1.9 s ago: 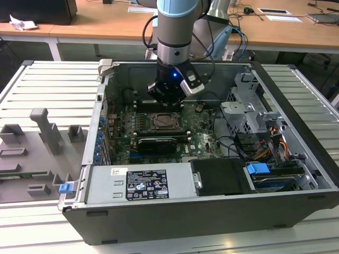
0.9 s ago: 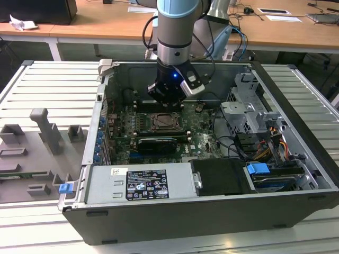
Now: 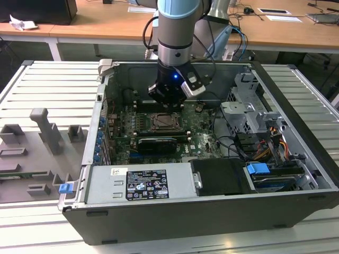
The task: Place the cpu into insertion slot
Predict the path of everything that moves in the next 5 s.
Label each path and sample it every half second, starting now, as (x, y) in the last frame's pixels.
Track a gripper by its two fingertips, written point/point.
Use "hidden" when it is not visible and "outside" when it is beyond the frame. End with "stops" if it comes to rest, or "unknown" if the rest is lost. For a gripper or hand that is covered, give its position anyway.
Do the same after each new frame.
gripper: (170, 114)/(169, 114) (170, 113)/(170, 113) (170, 113)/(170, 113) (170, 114)/(170, 114) (170, 115)/(170, 115) (170, 115)/(170, 115) (170, 116)/(170, 116) (171, 116)/(170, 116) (171, 114)/(171, 114) (171, 117)/(171, 117) (171, 121)/(171, 121)

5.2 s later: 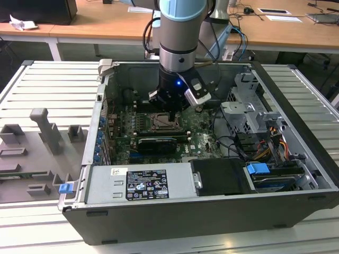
thin metal CPU socket lever: (174, 124) (173, 124) (171, 125) (169, 126) (167, 128) (165, 129) stops
gripper: (172, 121)/(171, 121) (172, 125)/(172, 125) (166, 127)/(166, 127) (159, 128)/(159, 129) (158, 130)/(158, 130) (157, 130)/(157, 130) (155, 132)/(155, 132) (152, 132)/(152, 132) stops

